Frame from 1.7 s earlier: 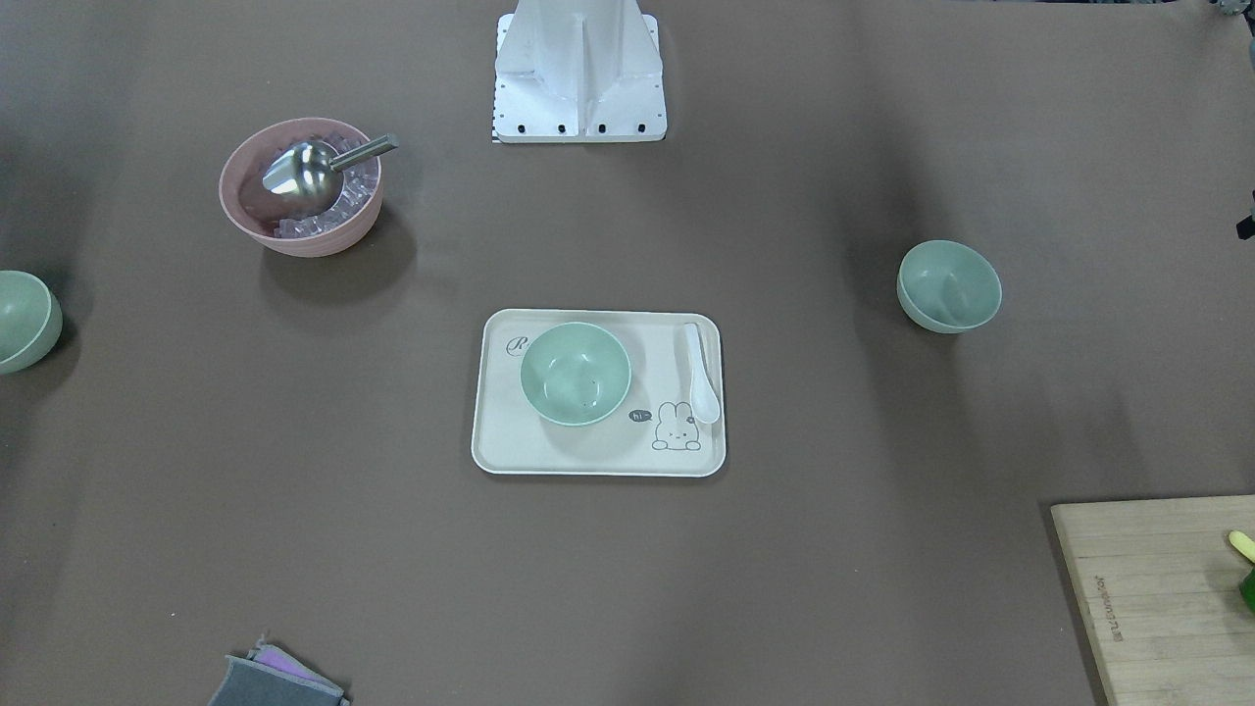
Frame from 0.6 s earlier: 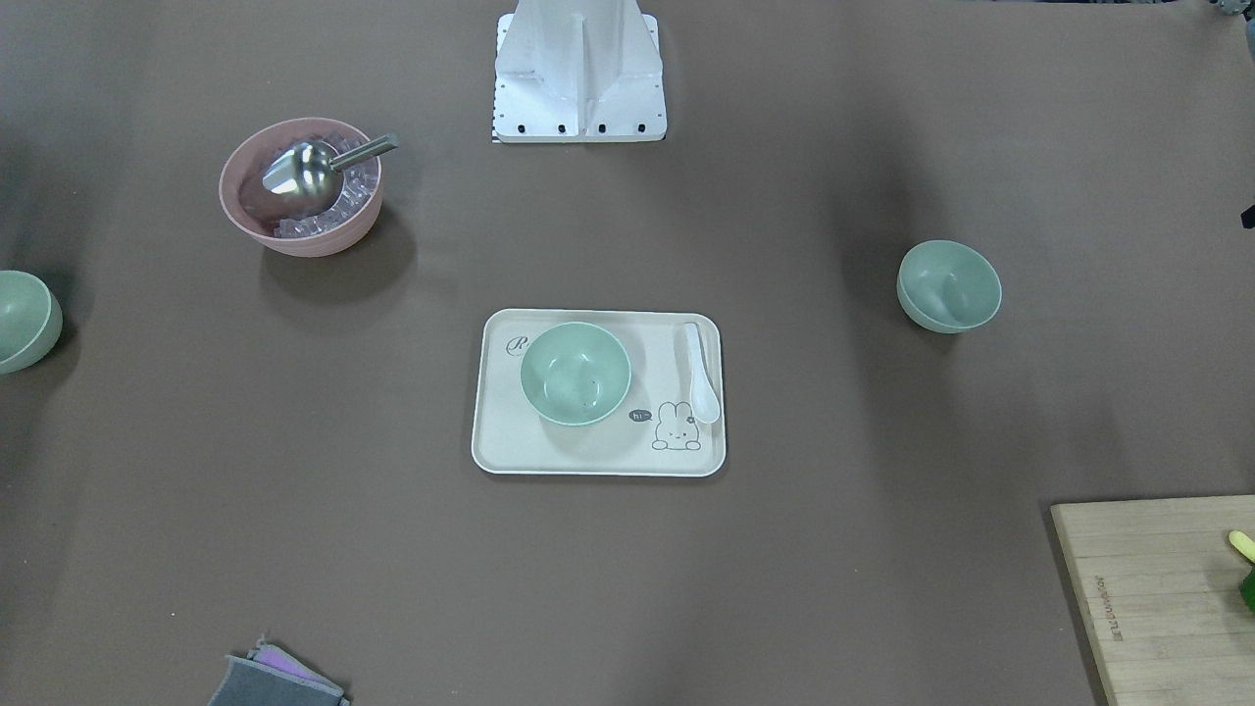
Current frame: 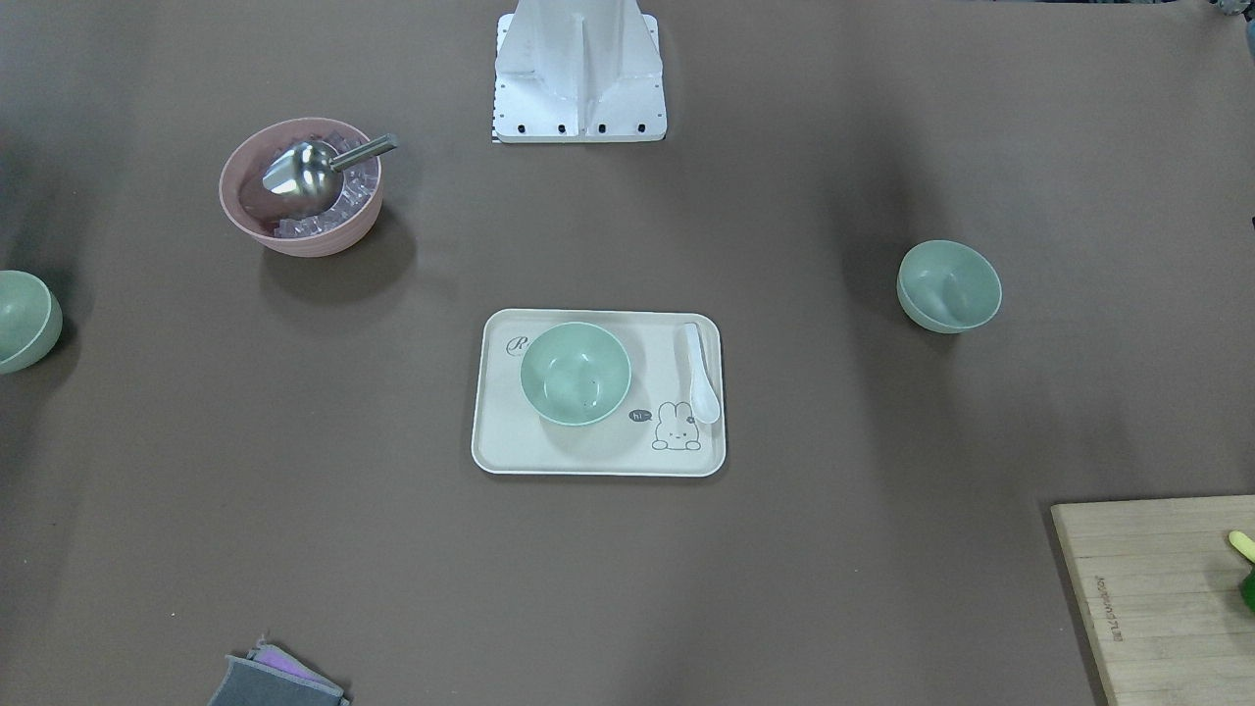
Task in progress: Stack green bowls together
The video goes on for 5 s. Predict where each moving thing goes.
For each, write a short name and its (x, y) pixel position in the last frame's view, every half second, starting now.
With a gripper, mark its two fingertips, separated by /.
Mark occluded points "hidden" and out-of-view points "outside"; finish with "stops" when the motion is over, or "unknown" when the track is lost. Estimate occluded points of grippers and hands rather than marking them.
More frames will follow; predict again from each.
green bowl: (10, 322) (10, 322) (10, 322) (10, 322) (10, 322) (10, 322) (30, 336) (54, 352) (178, 357) (376, 353) (485, 353)
robot's left gripper: outside outside outside outside outside outside outside outside outside/(1197, 211) (1152, 240)/(1096, 228) (1105, 264)/(1047, 258)
robot's right gripper: outside outside outside outside outside outside outside outside (123, 389)/(120, 390) (347, 367)/(344, 367) (475, 349)/(472, 350)

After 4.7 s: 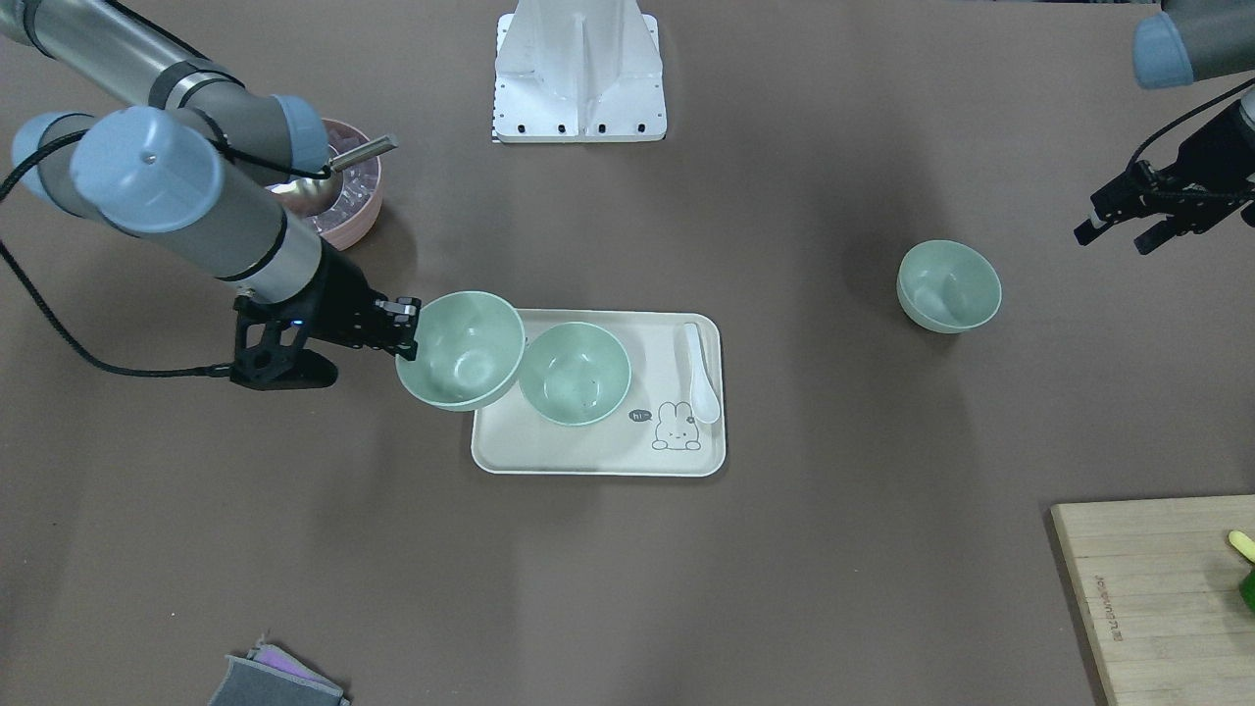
green bowl: (461, 351) (503, 355) (545, 359) (579, 366) stops
green bowl: (949, 286) (949, 286) (949, 286) (949, 286) (949, 286) (949, 286) (887, 293) (761, 304) (665, 315) (586, 326) (569, 342)
robot's left gripper: (1135, 251)/(1078, 241) (1097, 267)/(1039, 261) (1095, 267)/(1036, 261) (1085, 269)/(1027, 264) (1021, 277)/(966, 275) (998, 284)/(970, 284) (954, 285)/(951, 285) (810, 301)/(807, 301) (662, 317)/(659, 318) (633, 319)/(630, 319) (618, 334)/(615, 335)
robot's right gripper: (414, 356)/(411, 356) (502, 356)/(499, 356) (530, 358)/(526, 358) (535, 361)/(530, 361) (559, 365)/(497, 364) (540, 364)/(467, 362) (476, 371)/(405, 368) (286, 380)/(214, 384) (134, 376)/(59, 387) (117, 374)/(42, 386) (118, 375)/(42, 387)

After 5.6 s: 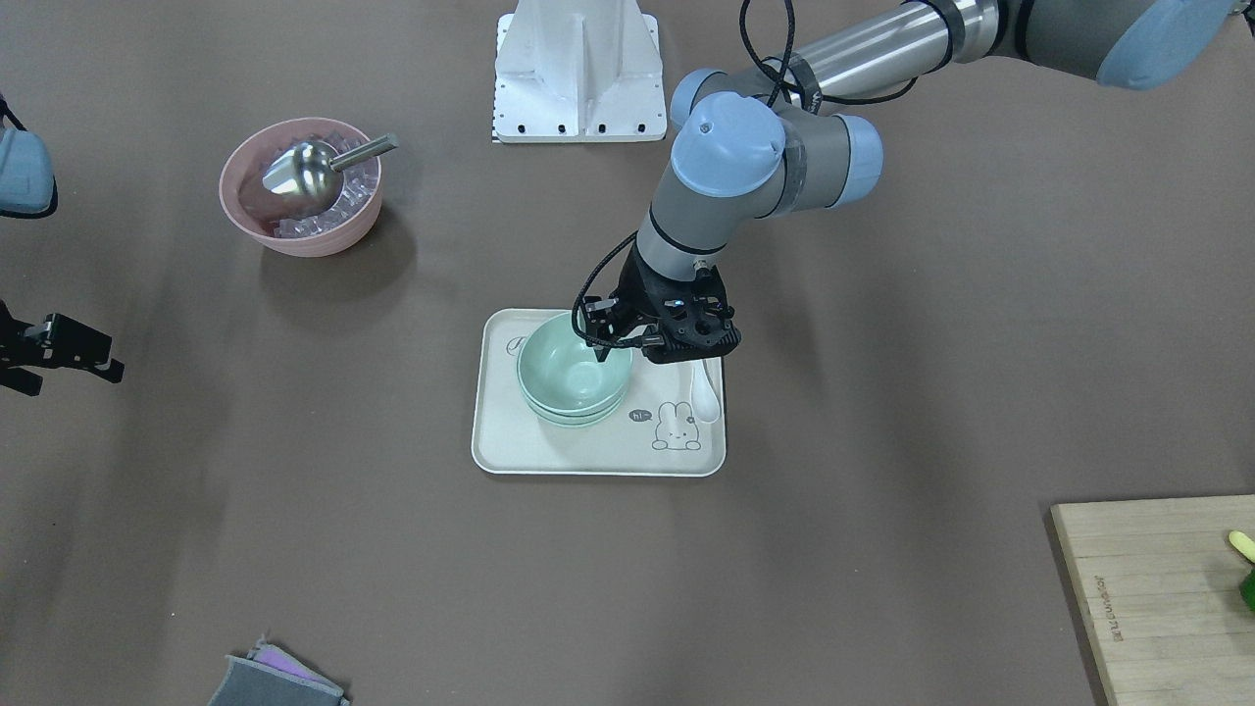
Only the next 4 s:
robot's left gripper: (640, 351)/(604, 355) (795, 334)/(727, 340) (1043, 295)/(962, 292) (1229, 274)/(1144, 257) outside/(1248, 242) outside outside outside outside
robot's right gripper: (118, 377)/(42, 389) (86, 379)/(9, 390) outside outside outside outside stops

